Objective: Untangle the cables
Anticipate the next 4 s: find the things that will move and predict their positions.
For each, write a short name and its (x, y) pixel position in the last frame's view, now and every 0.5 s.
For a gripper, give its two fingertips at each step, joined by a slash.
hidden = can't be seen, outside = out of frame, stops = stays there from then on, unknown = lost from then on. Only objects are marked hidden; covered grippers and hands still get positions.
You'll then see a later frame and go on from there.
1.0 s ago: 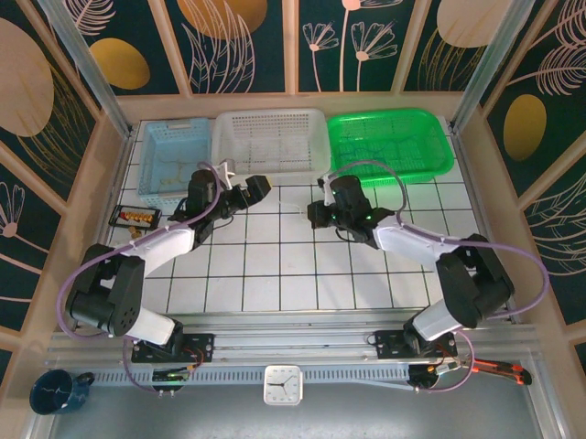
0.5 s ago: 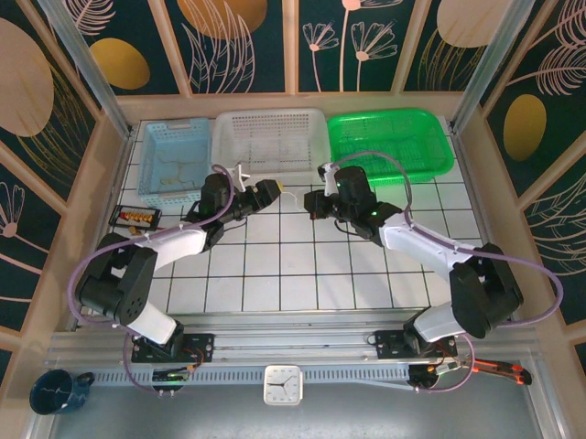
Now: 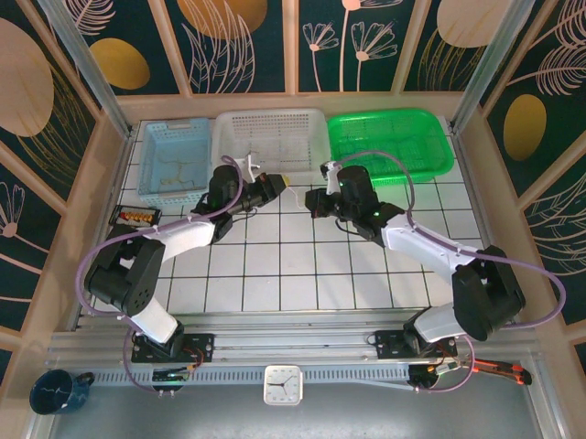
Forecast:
white cable: (297, 198) (299, 138) (292, 103) (285, 146) stops
robot's left gripper: (287, 180)/(287, 180) (283, 113)/(283, 113) (278, 78)/(278, 78) (256, 107)/(282, 103) (223, 119)/(254, 118) (169, 186)/(205, 181) (150, 216)/(184, 207) (154, 207)/(188, 201) (155, 200)/(188, 195)
robot's right gripper: (306, 197)/(306, 197) (320, 199)/(333, 200) (330, 193)/(345, 195) (339, 194)/(357, 196) (359, 188)/(387, 195) (405, 195)/(436, 209) (403, 207)/(434, 217) (400, 203)/(430, 210) (397, 194)/(428, 199)

